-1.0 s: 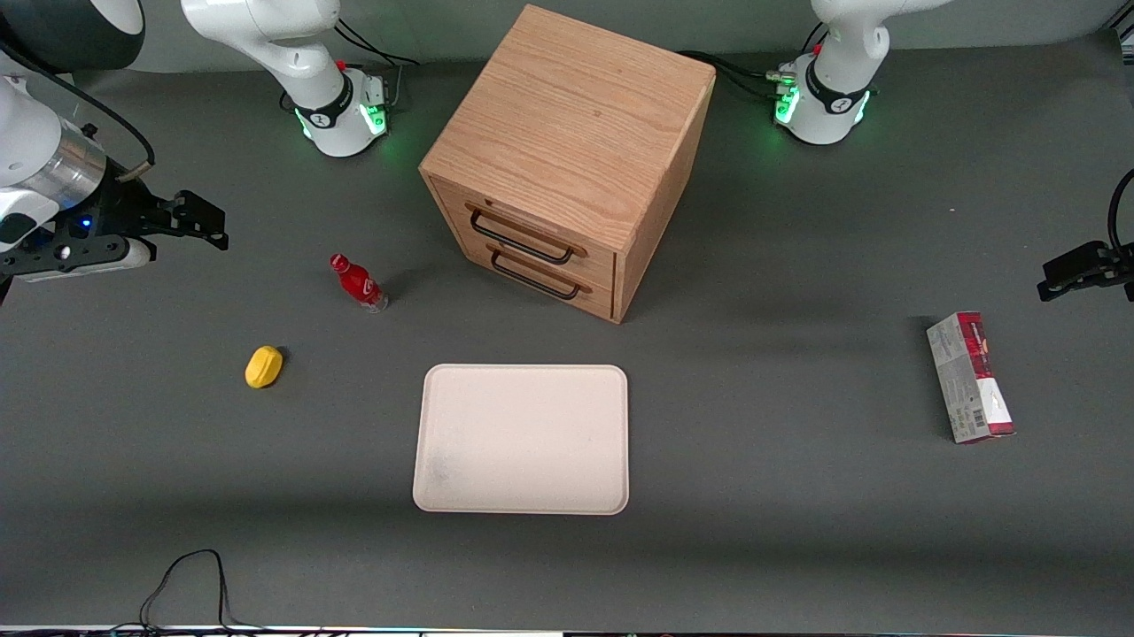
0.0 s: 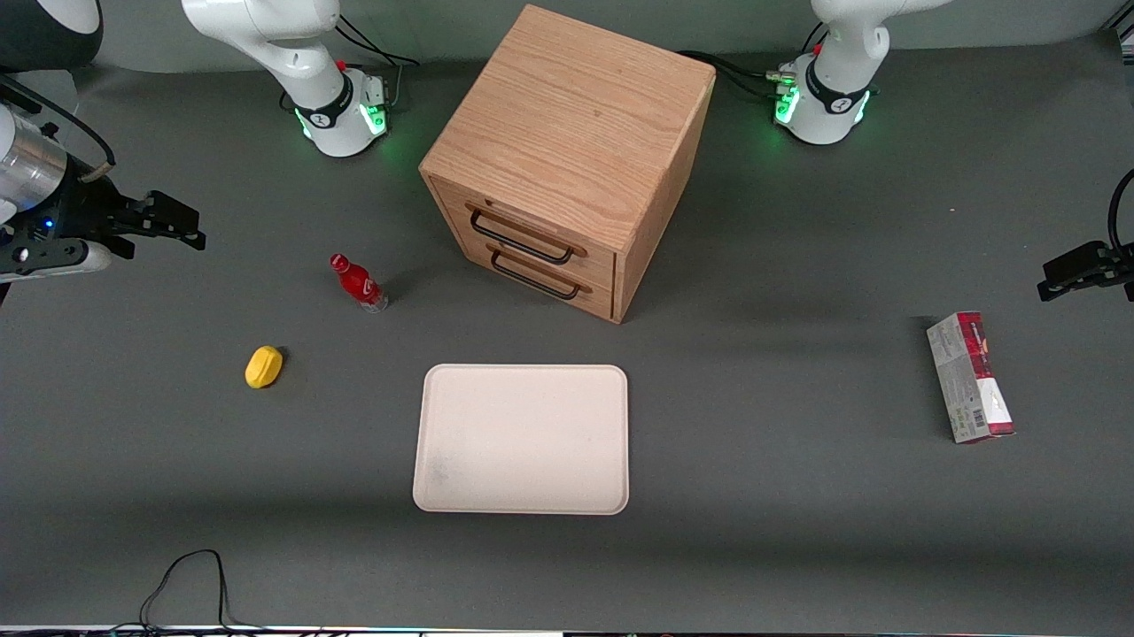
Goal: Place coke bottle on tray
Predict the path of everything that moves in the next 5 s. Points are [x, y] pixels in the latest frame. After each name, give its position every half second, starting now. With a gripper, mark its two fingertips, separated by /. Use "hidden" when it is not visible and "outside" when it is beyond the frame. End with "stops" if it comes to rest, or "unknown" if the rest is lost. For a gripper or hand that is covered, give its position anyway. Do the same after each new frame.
red coke bottle: [358, 283] [358, 283] [358, 283] [358, 283] [358, 283] [358, 283] [358, 283] [358, 283] [358, 283] [358, 286] [330, 278]
gripper: [137, 252]/[202, 244] [209, 231]/[276, 225] [242, 207]/[309, 201] [243, 205]/[303, 199] [278, 234]/[331, 228] [306, 268]/[356, 264] [315, 271]/[362, 267] [319, 272]/[362, 268] [332, 271]/[355, 269] [335, 272]/[351, 270] [300, 263]/[318, 261]

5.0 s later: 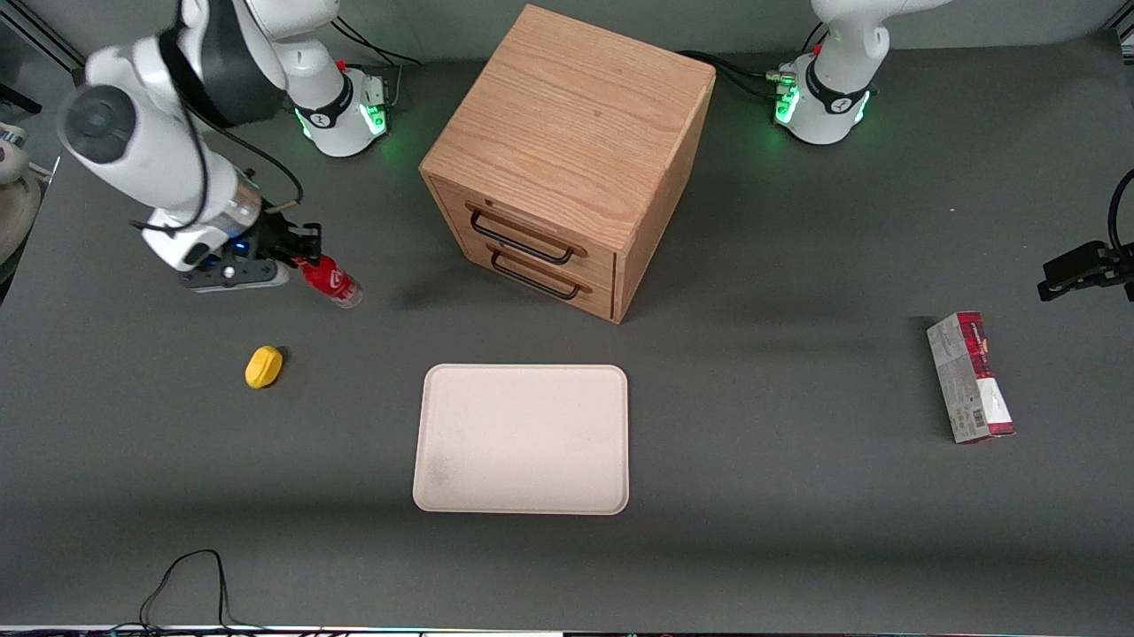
red coke bottle: [328, 278] [280, 294] [329, 379] [389, 444] [427, 462] [438, 462] stops
gripper: [295, 261]/[314, 260] [241, 280]/[262, 279] [274, 368]/[295, 369] [361, 436]/[379, 440] [400, 452]/[417, 456] [410, 452]/[427, 456] [403, 451]/[432, 458] [386, 451]/[437, 463] [344, 408]/[402, 419] [247, 339]/[310, 339] [182, 253]/[245, 250]

